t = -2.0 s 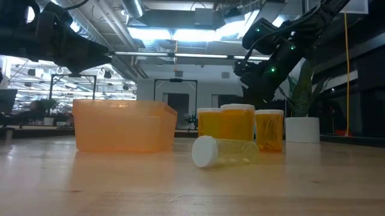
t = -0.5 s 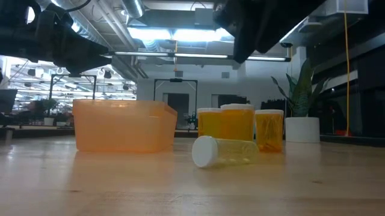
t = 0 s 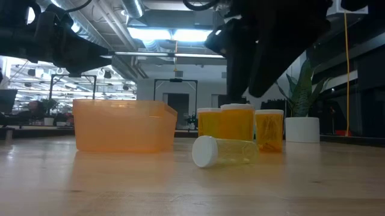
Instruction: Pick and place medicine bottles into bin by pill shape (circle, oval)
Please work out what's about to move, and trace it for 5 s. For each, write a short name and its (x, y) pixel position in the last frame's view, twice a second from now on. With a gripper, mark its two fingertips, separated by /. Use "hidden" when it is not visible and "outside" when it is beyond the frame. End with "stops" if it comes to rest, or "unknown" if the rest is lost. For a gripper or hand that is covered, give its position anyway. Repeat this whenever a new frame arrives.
pale clear pill bottle: (226, 152) (226, 152) (233, 153) (236, 153) (239, 89) hidden (307, 38) (310, 76) (311, 110) (310, 124) (311, 132)
right gripper: (233, 101)/(256, 97) (222, 122)/(243, 124) (219, 149)/(237, 155) (216, 161)/(228, 167) (216, 88)/(223, 91) outside (297, 23)/(294, 27) (301, 62)/(298, 65) (303, 97)/(299, 99) (302, 111)/(298, 112) (304, 120)/(296, 122)

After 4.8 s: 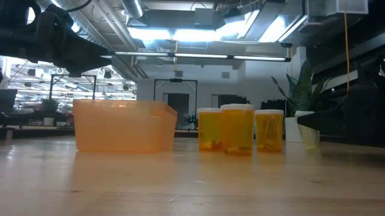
pale clear pill bottle: (309, 132) (316, 131) (316, 131) (316, 131) (316, 131) (316, 131) (316, 131) (316, 131) (316, 131) (317, 130) (260, 58)
right gripper: (301, 119)/(297, 121) (308, 122)/(295, 124) (311, 103)/(300, 106) (309, 54)/(301, 57) (321, 38)/(322, 37) (337, 74)/(349, 74) (328, 112)/(344, 114) (314, 122)/(331, 124) (304, 126)/(321, 127) (307, 126)/(318, 127) (257, 48)/(262, 50)

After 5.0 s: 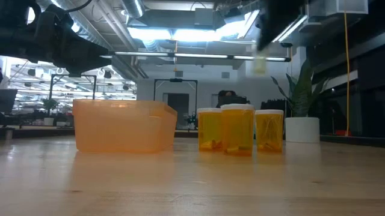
right gripper: (257, 48)/(262, 50) (242, 76)/(247, 77) (226, 104)/(232, 105) (217, 122)/(223, 122) (219, 122)/(225, 123) (217, 120)/(226, 121) (223, 84)/(226, 85) (265, 75)/(270, 75) (306, 65)/(315, 64) (307, 78)/(314, 81) (304, 81)/(311, 85)

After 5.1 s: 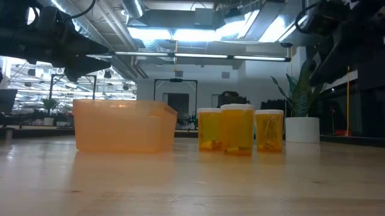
amber pill bottle: (269, 131) (269, 131) (269, 131) (270, 131) (270, 130) (270, 130) (219, 56) (173, 55) (154, 100) (152, 123) hidden
right gripper: (304, 81)/(311, 85) (294, 82)/(298, 85) (283, 93)/(289, 95) (272, 115)/(286, 117) (268, 118)/(280, 120) (265, 121)/(274, 123) (217, 44)/(222, 46) (173, 44)/(175, 48) (152, 90)/(151, 93) (152, 108)/(150, 112) (180, 87)/(179, 90)

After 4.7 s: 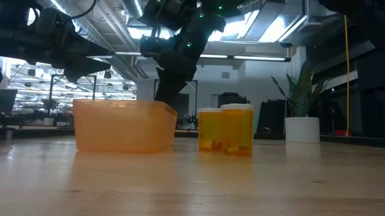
right gripper: (155, 110)/(152, 113) (197, 72)/(197, 75) (240, 34)/(243, 37) (280, 58)/(289, 57) (282, 107)/(295, 106) (259, 118)/(266, 121) (235, 131)/(241, 133) (228, 123)/(233, 125) (219, 108)/(224, 111) (225, 106)/(229, 108) (233, 107)/(237, 109)

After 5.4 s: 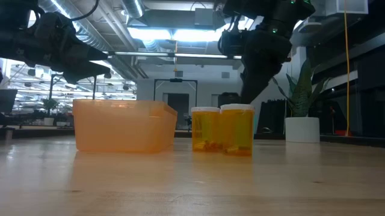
amber pill bottle: (225, 130) (225, 130) (225, 130) (223, 130) (222, 130) (195, 93) (166, 62) (136, 95) (125, 116) (123, 125) hidden
right gripper: (238, 108)/(242, 109) (228, 113)/(236, 116) (217, 116)/(225, 120) (210, 112)/(217, 116) (213, 122)/(217, 126) (188, 82)/(191, 85) (160, 48)/(163, 51) (129, 79)/(131, 84) (115, 98)/(115, 104) (124, 84)/(128, 91) (182, 55)/(193, 59)

